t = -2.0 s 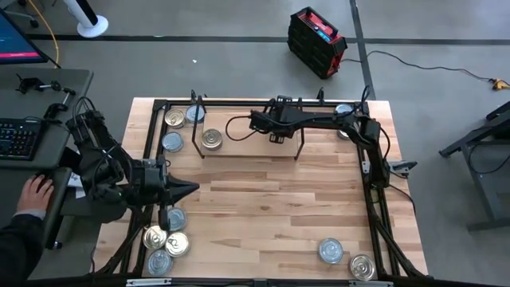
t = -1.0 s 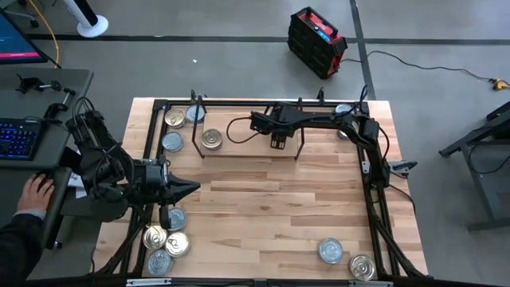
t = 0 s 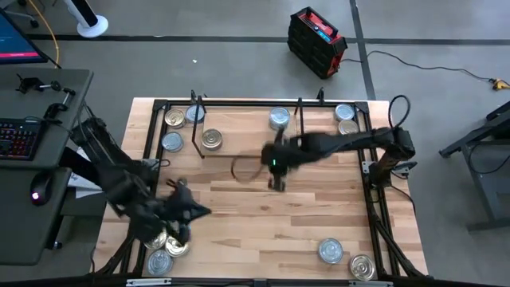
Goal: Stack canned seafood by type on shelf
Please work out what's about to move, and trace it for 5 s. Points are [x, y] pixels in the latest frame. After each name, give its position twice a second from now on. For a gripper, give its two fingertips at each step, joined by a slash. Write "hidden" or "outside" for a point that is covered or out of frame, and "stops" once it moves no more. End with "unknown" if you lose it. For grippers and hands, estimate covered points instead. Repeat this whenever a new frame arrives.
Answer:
gold pull-tab can: [178, 244] hidden hidden hidden hidden hidden [242, 198] [242, 198] [242, 198] [239, 201] [237, 204]
robot's left gripper: [212, 213]/[212, 213] [205, 243]/[205, 243] [184, 247]/[184, 247] [207, 228]/[207, 228] [244, 192]/[244, 192] [233, 199]/[233, 199] stops
robot's right gripper: [270, 170]/[270, 169] [295, 212]/[295, 212] [303, 214]/[303, 214] [304, 216]/[304, 216] [304, 210]/[304, 210] [289, 213]/[289, 213] [261, 207]/[261, 207] [260, 197]/[260, 197] [257, 197]/[257, 197] [251, 196]/[251, 196] [241, 197]/[241, 197]

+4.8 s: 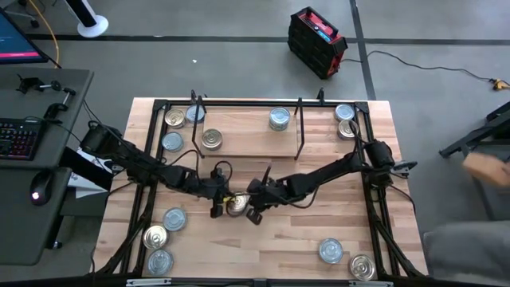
gold pull-tab can: [237, 203] [236, 204] [235, 204] [234, 205] [234, 205] hidden hidden hidden hidden hidden [242, 101]
gold pull-tab can: [212, 140] [212, 140] [212, 140] [212, 140] [212, 140] [212, 139] [211, 138] [210, 135] [209, 129] stops
robot's left gripper: [234, 197]/[234, 197] [233, 196]/[233, 196] [213, 182]/[213, 182] [210, 187]/[210, 187] [186, 154]/[186, 154] [150, 124]/[150, 124] [155, 133]/[155, 133] [158, 126]/[158, 126] [162, 124]/[162, 124] [168, 125]/[168, 125] [172, 129]/[172, 129]
robot's right gripper: [247, 201]/[247, 201] [239, 195]/[239, 195] [230, 205]/[230, 198] [236, 209]/[230, 194] [236, 211]/[231, 197] [222, 191]/[220, 182] [215, 157]/[215, 148] [215, 153]/[215, 144] [220, 138]/[220, 129] [239, 116]/[241, 107] [245, 105]/[248, 97]

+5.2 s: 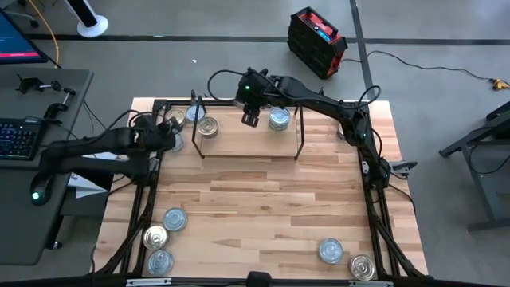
robot's left gripper: [170, 125]/[170, 125] [177, 114]/[177, 114] [188, 115]/[188, 115] [198, 118]/[198, 118] [197, 121]/[197, 121] [200, 123]/[200, 123] [202, 118]/[202, 118] [197, 121]/[197, 121] [200, 132]/[200, 132] [206, 136]/[206, 136] [210, 137]/[210, 137]

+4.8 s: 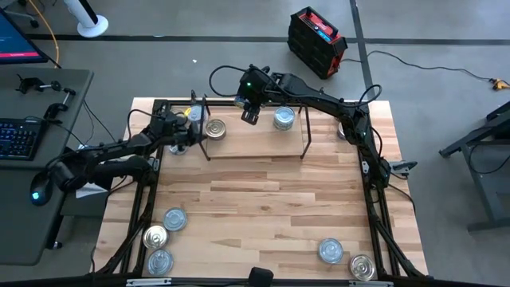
gold pull-tab can: [242, 100] [242, 100] [241, 100] [239, 109] [225, 148] [222, 144] [220, 144] [219, 145] [219, 145] stops
robot's left gripper: [207, 137]/[207, 137] [210, 138]/[210, 138] [210, 132]/[210, 132] [206, 126]/[206, 126] [198, 120]/[198, 120] [161, 104]/[161, 104] [128, 97]/[128, 97] [134, 96]/[134, 96] [139, 96]/[139, 96] [140, 97]/[140, 97] [169, 130]/[169, 130]
robot's right gripper: [245, 105]/[249, 97] [245, 105]/[248, 97] [244, 105]/[248, 97] [241, 117]/[244, 109] [227, 148]/[227, 139] [226, 150]/[225, 142] [222, 149]/[221, 141] [223, 153]/[220, 139] [225, 158]/[224, 144] [224, 149]/[226, 135] [245, 148]/[248, 133]

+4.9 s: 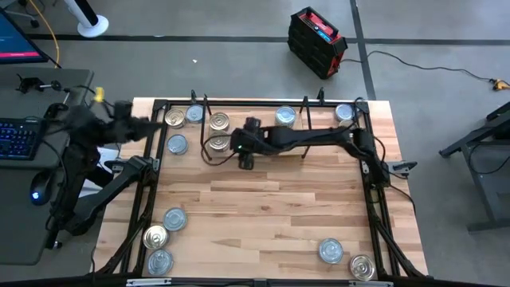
silver-blue can: [331, 251] [331, 251] [331, 251] [331, 251] [325, 250] [316, 246] [264, 213] [261, 209] stops
robot's left gripper: [166, 124]/[166, 124] [183, 110]/[183, 110] [228, 186]/[228, 186] [236, 211]/[236, 211] [266, 235]/[266, 235] [246, 222]/[246, 222] [238, 207]/[238, 207] [244, 205]/[244, 205] [251, 208]/[251, 208] stops
robot's right gripper: [239, 149]/[241, 133] [260, 140]/[266, 127] [282, 146]/[290, 133] [323, 245]/[326, 236] [334, 251]/[334, 251] [313, 244]/[313, 244] [264, 212]/[264, 212] [270, 211]/[273, 210] [274, 207]/[280, 207] [277, 205]/[277, 205] [269, 204]/[269, 204]

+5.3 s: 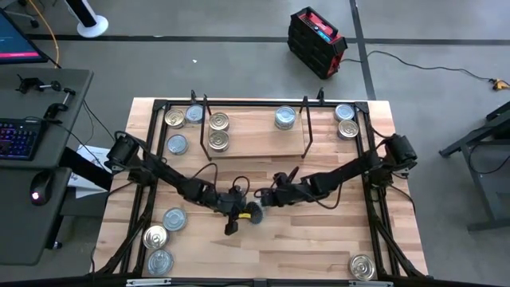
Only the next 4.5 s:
silver-blue can: [254, 212] [245, 224] [245, 225] hidden hidden hidden hidden hidden hidden [288, 141]
robot's left gripper: [250, 214]/[250, 214] [249, 214]/[249, 214] [231, 192]/[231, 192] [219, 185]/[219, 185] [208, 176]/[208, 176] [179, 160]/[179, 160] [191, 165]/[191, 165] [188, 159]/[188, 159] stops
robot's right gripper: [261, 203]/[261, 203] [256, 203]/[256, 203] [249, 223]/[250, 215] [244, 234]/[246, 216] [245, 225]/[247, 218] [280, 176]/[282, 171] [284, 138]/[285, 133] [283, 141]/[284, 133] [287, 148]/[288, 138] [286, 149]/[289, 140]

